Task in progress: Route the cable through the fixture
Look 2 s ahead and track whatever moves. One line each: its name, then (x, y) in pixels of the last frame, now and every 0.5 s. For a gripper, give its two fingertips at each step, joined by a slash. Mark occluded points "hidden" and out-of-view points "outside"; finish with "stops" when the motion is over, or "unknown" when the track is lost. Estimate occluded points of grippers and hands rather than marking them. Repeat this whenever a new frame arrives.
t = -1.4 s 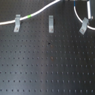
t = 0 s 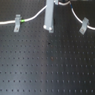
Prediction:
white cable with colored bands: (51, 4) (49, 8) (47, 13) (47, 15) (46, 17)
robot gripper: (56, 4)/(56, 2) (50, 9)/(51, 7) (45, 14)/(46, 12) (47, 16)/(47, 14) (45, 18)/(45, 16)

